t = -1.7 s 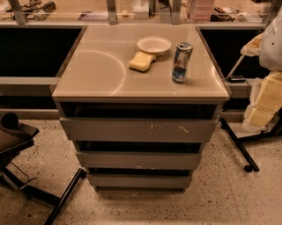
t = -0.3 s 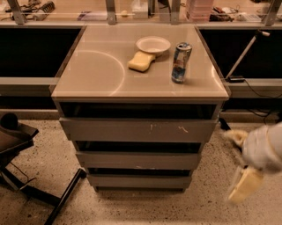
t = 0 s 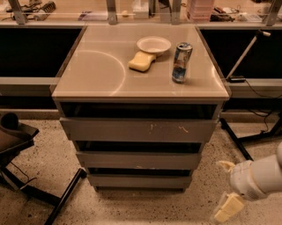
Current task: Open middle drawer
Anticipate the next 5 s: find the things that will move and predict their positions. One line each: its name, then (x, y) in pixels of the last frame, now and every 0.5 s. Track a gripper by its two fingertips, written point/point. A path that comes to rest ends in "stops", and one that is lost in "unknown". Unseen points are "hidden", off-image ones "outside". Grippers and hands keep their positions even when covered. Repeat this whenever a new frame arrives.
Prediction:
robot gripper: (217, 163)/(215, 220) (210, 168)/(202, 219) (199, 162)/(188, 210) (192, 152)/(177, 200) (194, 149)/(178, 196) (185, 156)/(169, 200) (178, 153)/(161, 195) (174, 147)/(155, 186) (171, 144)/(152, 177) (169, 145)/(153, 173) (168, 146)/(154, 170)

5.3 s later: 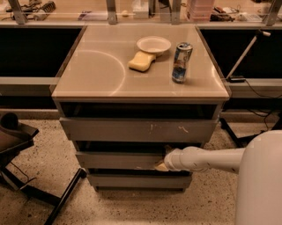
gray drawer: (139, 139) (139, 140) (139, 141) (139, 143) (138, 144) (138, 146) (137, 149) (138, 150) (138, 150) (138, 151) (137, 154)
robot gripper: (167, 146)/(155, 167) (164, 149)/(156, 165) (163, 151)/(156, 166) (163, 153)/(156, 167) (163, 154)/(156, 168) (163, 157)/(156, 171) (163, 160)/(156, 174) (162, 163)/(156, 177) (162, 163)/(156, 177) (163, 164)/(157, 179) (162, 167)/(157, 182)

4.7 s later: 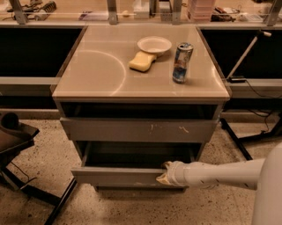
gray drawer: (138, 152) (137, 155) (136, 159) (136, 162) (137, 162) (136, 164) (136, 167) (135, 170) (136, 171) (136, 172) (136, 174)
robot gripper: (163, 164)/(157, 179) (162, 169)/(157, 184) (161, 174)/(156, 188) (161, 177)/(157, 192) (162, 178)/(158, 193) (162, 180)/(158, 195) (163, 183)/(158, 199) (164, 186)/(158, 203) (164, 188)/(158, 204) (165, 190)/(159, 206) (165, 193)/(159, 209)

